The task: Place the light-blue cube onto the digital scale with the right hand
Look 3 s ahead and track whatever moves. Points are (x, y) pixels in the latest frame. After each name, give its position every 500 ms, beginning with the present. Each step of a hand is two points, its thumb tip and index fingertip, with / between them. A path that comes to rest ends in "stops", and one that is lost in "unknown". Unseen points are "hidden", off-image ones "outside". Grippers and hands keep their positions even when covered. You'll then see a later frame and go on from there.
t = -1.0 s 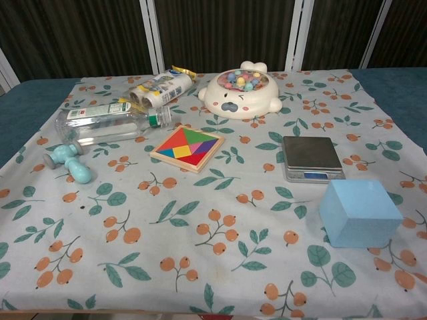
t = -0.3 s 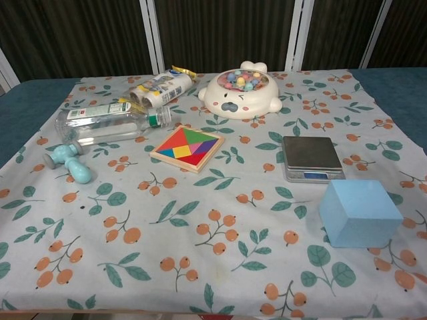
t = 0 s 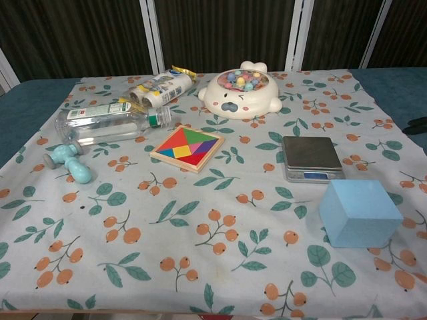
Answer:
light-blue cube: (359, 213) (359, 213) (364, 218) (366, 151) (355, 125) (332, 135) (328, 137)
right robot hand: (426, 213)/(402, 131) (392, 235)/(342, 149) (369, 240)/(339, 189) (362, 169)/(348, 120) (349, 138)/(342, 99) (337, 141)/(324, 99) (361, 123)/(349, 52)

